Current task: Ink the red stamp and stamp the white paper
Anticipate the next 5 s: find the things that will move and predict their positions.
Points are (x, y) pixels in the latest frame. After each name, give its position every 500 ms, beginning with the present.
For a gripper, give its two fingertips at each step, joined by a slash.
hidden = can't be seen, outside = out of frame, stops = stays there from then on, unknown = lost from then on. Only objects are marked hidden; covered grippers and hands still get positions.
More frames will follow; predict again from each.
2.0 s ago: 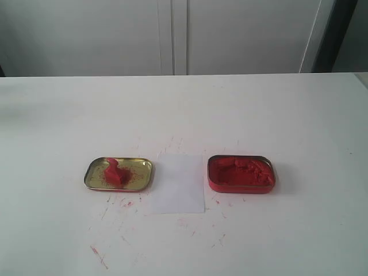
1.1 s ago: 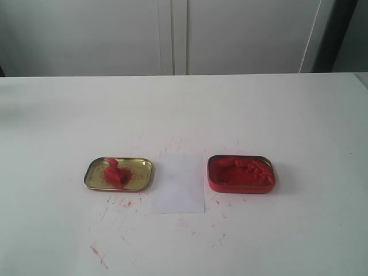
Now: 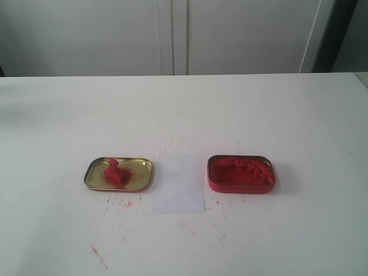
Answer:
robot's left gripper: outside outside outside outside outside outside outside (27, 139)/(29, 140) (56, 140)/(58, 140) (88, 147)/(89, 148) (99, 144)/(100, 146)

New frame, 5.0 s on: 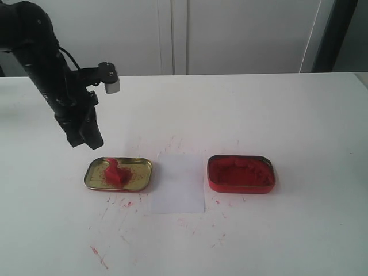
red stamp: (115, 173) (115, 173) (115, 173) (115, 173) (115, 173) (115, 173) (116, 167) (118, 159) (155, 149) (188, 141) (216, 139)
robot's left gripper: (99, 144)/(100, 146) (110, 150)/(109, 152) (116, 149)/(106, 161) (118, 158)/(108, 172) (119, 164)/(109, 178) (118, 167)/(112, 175) (118, 160)/(112, 168) (120, 155)/(116, 163) (160, 130)/(161, 139) (187, 116)/(188, 125) (218, 136)/(220, 145)

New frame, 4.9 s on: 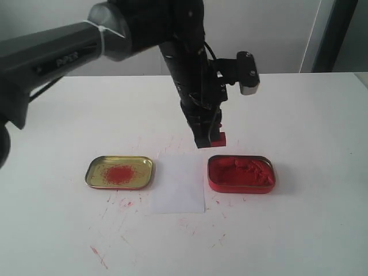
red stamp: (214, 136) (224, 150) (232, 163) (232, 168) (230, 167) (227, 162) (225, 159) (228, 168) (230, 172) (232, 167) (217, 145)
red ink paste tin: (241, 174) (241, 174) (241, 174) (241, 174) (240, 171) (237, 166) (234, 163) (235, 170) (234, 171) stops
robot's left gripper: (211, 129)/(213, 138) (236, 147)/(239, 155) (236, 159)/(239, 167) (234, 169)/(237, 177) (232, 175)/(235, 183) (232, 169)/(235, 177) (232, 150)/(235, 158) (232, 162)/(234, 170) (231, 162)/(233, 171) (234, 152)/(236, 161) (217, 142)/(220, 151)

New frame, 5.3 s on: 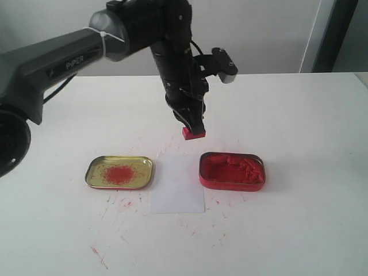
red stamp: (193, 128) (167, 117) (158, 160) (165, 163) (172, 166) (179, 170) (178, 172) (178, 175) (178, 175) (179, 167) (180, 165)
robot's left gripper: (194, 125)/(198, 131) (167, 114)/(172, 120) (157, 156)/(160, 162) (179, 165)/(182, 172) (176, 164)/(179, 172) (178, 165)/(181, 173) (177, 176)/(180, 183) (176, 182)/(178, 189) (176, 175)/(179, 182) (178, 162)/(181, 169) (178, 161)/(181, 168)

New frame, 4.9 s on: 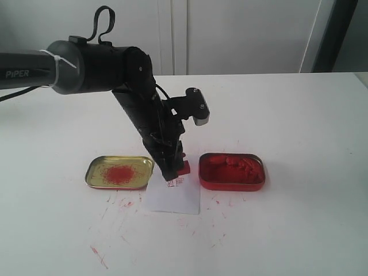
red stamp: (179, 164) (182, 165) (184, 166) (186, 166) (165, 171) (146, 178) (144, 195) (144, 212) (149, 218) (155, 224) (158, 228)
robot's left gripper: (178, 161)/(181, 168) (181, 151)/(185, 158) (191, 147)/(195, 154) (185, 160)/(190, 166) (174, 165)/(180, 169) (142, 174)/(149, 176) (134, 199)/(140, 198) (139, 211)/(145, 209) (156, 214)/(162, 211) (156, 224)/(161, 221) (154, 227)/(160, 224)

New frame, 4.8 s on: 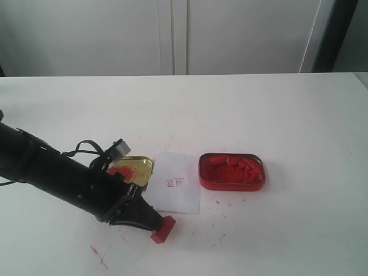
red stamp: (159, 227) (158, 230) (156, 231) (154, 230) (153, 229) (152, 229) stops
robot's left gripper: (155, 227)/(161, 224) (154, 229)/(160, 226) (151, 229)/(161, 224) (148, 225)/(161, 219) (137, 212)/(151, 209) (111, 201)/(127, 201) (84, 189)/(86, 189) (28, 187)/(31, 187) outside outside outside

